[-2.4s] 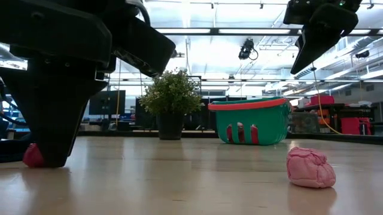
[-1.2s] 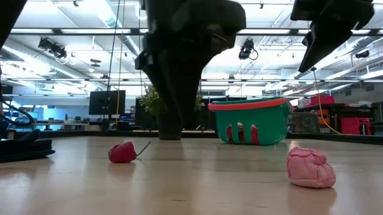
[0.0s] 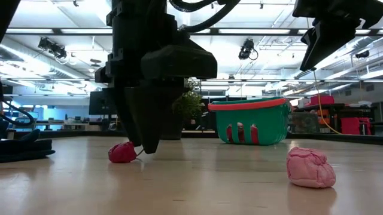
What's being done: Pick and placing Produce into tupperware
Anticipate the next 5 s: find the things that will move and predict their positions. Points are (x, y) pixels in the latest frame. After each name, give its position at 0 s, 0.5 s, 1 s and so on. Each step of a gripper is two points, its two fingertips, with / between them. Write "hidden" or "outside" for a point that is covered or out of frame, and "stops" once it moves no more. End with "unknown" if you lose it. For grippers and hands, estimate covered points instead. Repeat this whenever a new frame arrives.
red toy fruit with stem: (123, 152) (134, 150) (179, 123) (233, 86) hidden hidden hidden hidden hidden hidden hidden
pink wrinkled toy produce: (311, 168) (311, 168) (311, 168) (311, 168) (311, 168) (311, 168) (311, 168) (311, 168) (311, 168) (223, 162) (153, 163)
robot's left gripper: (135, 145)/(149, 152) (153, 143)/(153, 144) (186, 122)/(186, 122) (241, 72)/(241, 72) (246, 102)/(246, 102) (246, 100)/(255, 99) (223, 34)/(230, 30) (216, 14)/(221, 8) (213, 14)/(217, 9) (215, 11)/(218, 7) outside
robot's right gripper: (307, 68)/(302, 70) (306, 68)/(302, 70) (308, 69)/(304, 71) (342, 77)/(338, 80) (363, 71)/(354, 75) (354, 69)/(347, 72) (358, 20)/(334, 39) outside/(367, 45) outside/(332, 110) (328, 160)/(277, 147) (244, 70)/(217, 80)

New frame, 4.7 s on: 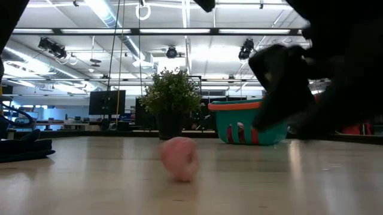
pink wrinkled toy produce: (180, 159) (145, 164) (144, 165) (145, 163) (158, 149) (228, 58) (251, 63) (259, 87) hidden hidden hidden
green basket with orange handles: (251, 121) (251, 121) (251, 121) (251, 121) (251, 121) (251, 121) (251, 121) (252, 121) (258, 121) (263, 122) (268, 122)
robot's left gripper: (211, 10)/(214, 7) outside outside outside outside outside outside outside outside outside outside
robot's right gripper: (302, 139)/(259, 130) (223, 39)/(201, 60) (162, 65)/(152, 82) (145, 165)/(144, 151) (168, 180)/(166, 173) (232, 60)/(231, 58) (261, 58)/(261, 58) (262, 94)/(261, 95) (249, 88)/(248, 90) (280, 96)/(277, 98) (300, 30)/(297, 37)

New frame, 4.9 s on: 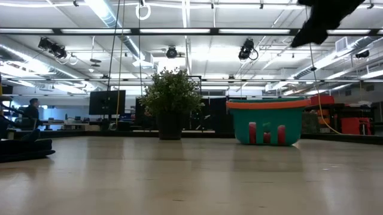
robot's left gripper: outside outside outside outside outside outside outside outside outside (130, 1)/outside (129, 1)/outside
robot's right gripper: (293, 45)/(290, 50) (329, 3)/(322, 15) (324, 3)/(312, 17) (326, 4)/(313, 18) outside/(324, 1) outside (321, 8)/(308, 20) (311, 18)/(301, 28) (311, 15)/(302, 25) stops

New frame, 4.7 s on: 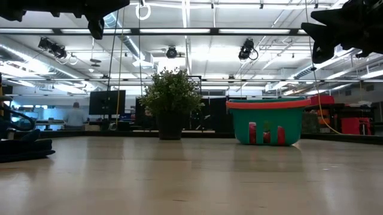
robot's left gripper: (130, 0)/outside (130, 5)/(130, 3) (113, 22)/(112, 19) (96, 35)/(94, 32) (94, 53)/(92, 51) stops

